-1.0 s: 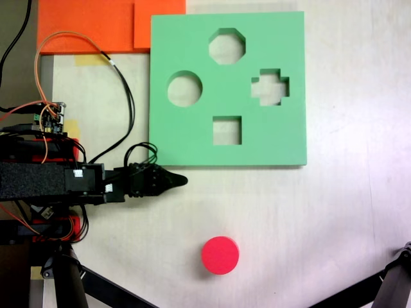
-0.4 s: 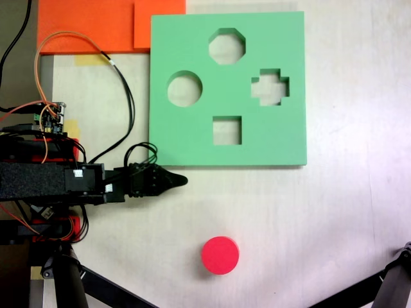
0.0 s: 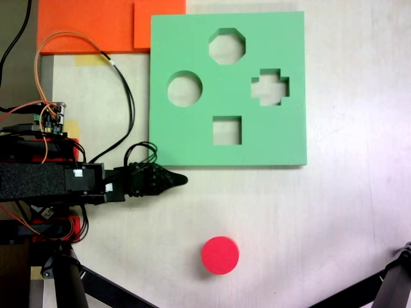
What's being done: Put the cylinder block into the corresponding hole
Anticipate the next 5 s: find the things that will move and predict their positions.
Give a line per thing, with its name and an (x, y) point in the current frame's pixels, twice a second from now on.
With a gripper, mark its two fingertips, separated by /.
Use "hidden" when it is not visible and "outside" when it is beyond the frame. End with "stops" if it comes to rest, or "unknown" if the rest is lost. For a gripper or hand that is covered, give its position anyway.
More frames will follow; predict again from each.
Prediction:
red cylinder block: (220, 255) (220, 255) (220, 255) (220, 255) (223, 257) (225, 260) (227, 245) (229, 204) (215, 119) (189, 85) (184, 79)
gripper: (186, 175)/(167, 178) (192, 189)/(179, 182) (187, 234)/(192, 202) (176, 265)/(193, 214) (204, 286)/(223, 237) (224, 291)/(241, 250) (228, 288)/(242, 255) (236, 250)/(245, 212) (229, 126)/(213, 95) (212, 88)/(188, 69) (207, 77)/(182, 62)

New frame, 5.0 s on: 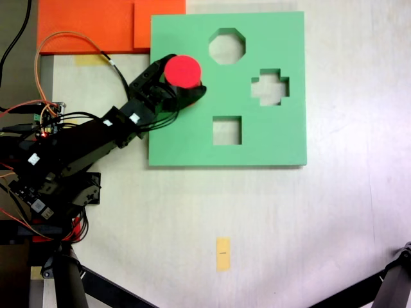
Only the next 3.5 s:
gripper: (207, 77)/(182, 62) (210, 78)/(184, 63) (209, 90)/(177, 72) (198, 93)/(159, 67) (217, 161)/(211, 157) (186, 180)/(168, 180) stops

